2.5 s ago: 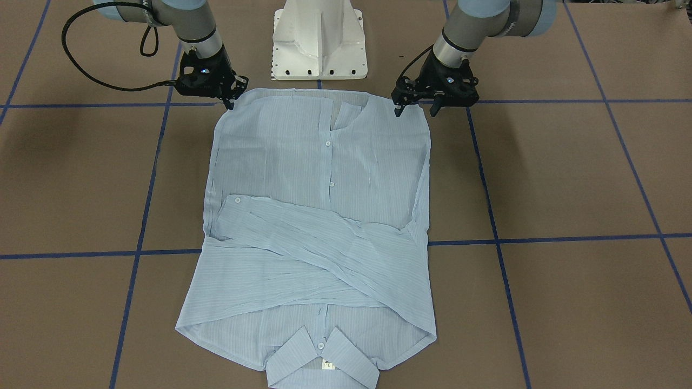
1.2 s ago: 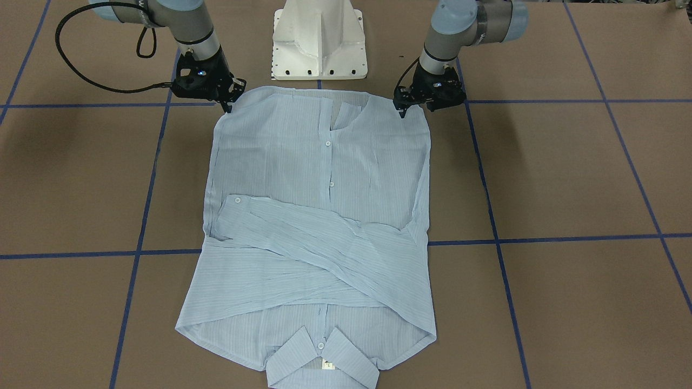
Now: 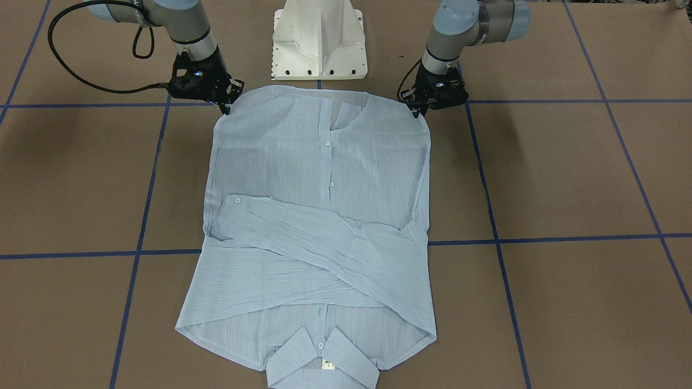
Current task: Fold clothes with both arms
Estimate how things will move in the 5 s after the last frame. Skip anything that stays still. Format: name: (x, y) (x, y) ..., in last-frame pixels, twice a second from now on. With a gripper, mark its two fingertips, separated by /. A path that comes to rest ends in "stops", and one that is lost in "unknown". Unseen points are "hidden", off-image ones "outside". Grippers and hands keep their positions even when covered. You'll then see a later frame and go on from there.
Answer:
light blue button-up shirt: (316, 233) (316, 233) (316, 233) (316, 236) (316, 240) (316, 244) (314, 259) (311, 276) (310, 282) (309, 285) (308, 287)
robot's left gripper: (422, 115)/(413, 117) (415, 113)/(414, 113) (422, 117)/(422, 117) (427, 121)/(426, 121) (422, 118)/(421, 118) (423, 128)/(422, 128) (423, 168)/(423, 168) (426, 235)/(425, 235) (432, 288)/(431, 289) (442, 310)/(441, 310) (440, 314)/(439, 314)
robot's right gripper: (227, 113)/(227, 113) (226, 114)/(226, 114) (224, 117)/(224, 117) (220, 121)/(220, 121) (215, 124)/(215, 124) (200, 133)/(200, 133) (193, 163)/(193, 163) (171, 226)/(171, 226) (161, 276)/(161, 276) (153, 304)/(153, 304) (147, 308)/(147, 308)

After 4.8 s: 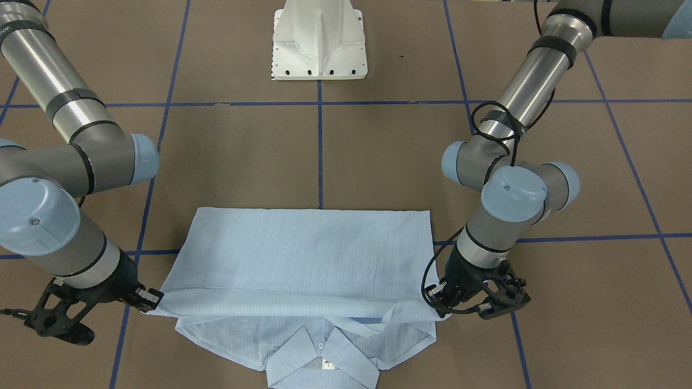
light blue button-up shirt: (308, 287) (309, 287) (309, 286) (309, 286) (309, 286) (308, 285) (284, 260) (259, 235) (246, 209) (243, 181) (239, 153)
robot's left gripper: (441, 314)/(440, 314) (445, 313)/(435, 316) (470, 308)/(434, 320) (472, 292)/(436, 303) (474, 289)/(438, 300) (478, 288)/(442, 298) (480, 287)/(444, 297) (478, 280)/(442, 290) (479, 272)/(444, 280) (475, 269)/(440, 276) (429, 239)/(393, 241)
robot's right gripper: (147, 307)/(147, 307) (154, 308)/(145, 305) (176, 300)/(136, 290) (209, 233)/(172, 229) (223, 216)/(189, 212) (218, 216)/(198, 214) (208, 209)/(207, 209) (175, 157)/(175, 157) (200, 71)/(200, 71) (222, 25)/(221, 25) (239, 50)/(213, 52)

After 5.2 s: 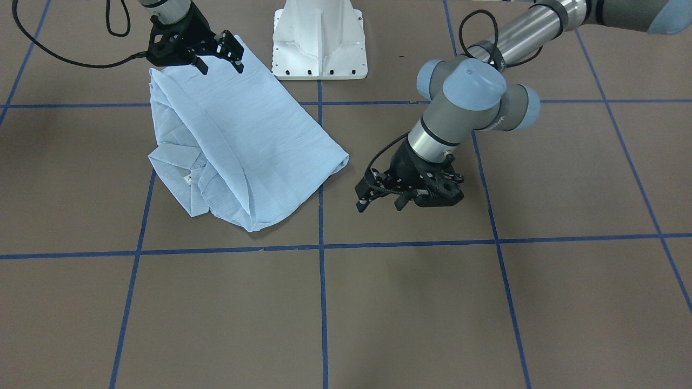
light blue button-up shirt: (237, 140) (237, 140) (237, 140) (237, 140) (240, 143) (277, 178) (298, 204) (313, 225) (320, 236) stops
robot's left gripper: (398, 211)/(363, 212) (355, 165)/(323, 166) (354, 156)/(327, 157) (348, 157)/(332, 158) (345, 164)/(344, 164) (386, 216)/(385, 216) (384, 285)/(384, 285) (389, 317)/(388, 317) (412, 326)/(411, 326) (450, 305)/(424, 311) (479, 247)/(443, 248)
robot's right gripper: (241, 71)/(209, 72) (236, 93)/(203, 95) (234, 98)/(201, 99) (233, 98)/(200, 99) (231, 102)/(198, 103) (227, 108)/(194, 108) (225, 114)/(191, 113) (225, 121)/(191, 119) (234, 126)/(200, 125) (260, 140)/(225, 140) (286, 144)/(248, 145)

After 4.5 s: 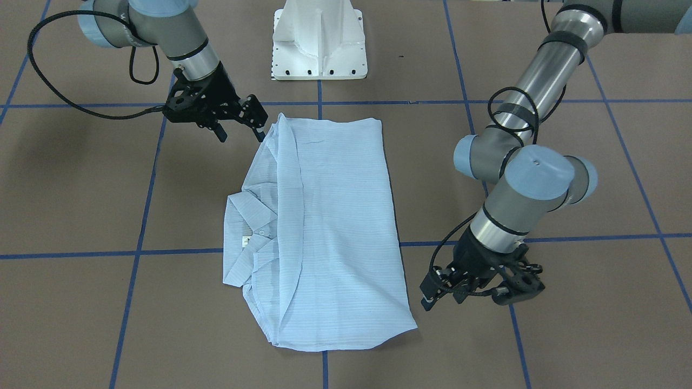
robot's left gripper: (454, 301)/(427, 306) (480, 243)/(443, 243) (477, 227)/(440, 225) (476, 227)/(439, 225) (476, 228)/(439, 226) (468, 225)/(432, 223) (462, 223)/(426, 221) (454, 217)/(418, 215) (409, 172)/(376, 172) (378, 125)/(347, 128) (387, 123)/(357, 127)
robot's right gripper: (262, 141)/(227, 141) (288, 144)/(250, 146) (304, 144)/(268, 149) (298, 142)/(263, 146) (296, 141)/(262, 145) (276, 143)/(241, 147) (229, 141)/(192, 145) (246, 140)/(207, 146) (255, 130)/(215, 137) (261, 122)/(222, 129) (264, 121)/(225, 128)

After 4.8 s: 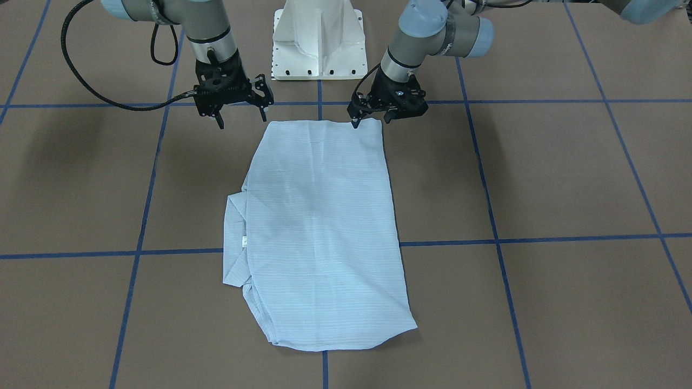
robot's left gripper: (383, 123)/(354, 126) (386, 123)/(359, 128) (385, 125)/(359, 129) (383, 126)/(360, 130) (377, 127)/(363, 129) (371, 126)/(367, 126) stops
robot's right gripper: (264, 121)/(225, 128) (265, 120)/(226, 128) (265, 120)/(227, 127) (265, 121)/(226, 128) (265, 121)/(226, 128) (265, 121)/(226, 128) (269, 119)/(231, 123) (290, 117)/(257, 111) (296, 131)/(267, 119) (292, 138)/(264, 123) (291, 138)/(264, 123)

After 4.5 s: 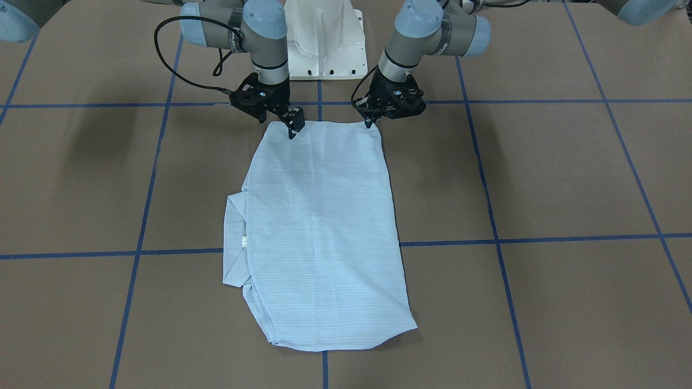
light blue button-up shirt: (321, 238) (321, 238) (321, 238) (321, 237) (321, 237) (321, 236) (317, 216) (317, 199) (319, 183) (320, 172) (322, 184)
robot's left gripper: (367, 127)/(367, 127) (367, 127)/(367, 127) (368, 127)/(368, 127) (369, 128)/(368, 128) (369, 129)/(369, 129) (367, 126)/(367, 126) (360, 104)/(360, 104) (352, 48)/(352, 48) (356, 39)/(356, 39) (370, 75)/(370, 75) (380, 124)/(379, 124)
robot's right gripper: (292, 138)/(264, 124) (291, 137)/(264, 123) (291, 137)/(266, 124) (287, 135)/(272, 128) (285, 130)/(284, 130) (286, 125)/(286, 125) (277, 108)/(277, 108) (280, 71)/(280, 71) (279, 64)/(278, 64) (276, 109)/(275, 109) (280, 154)/(279, 154)

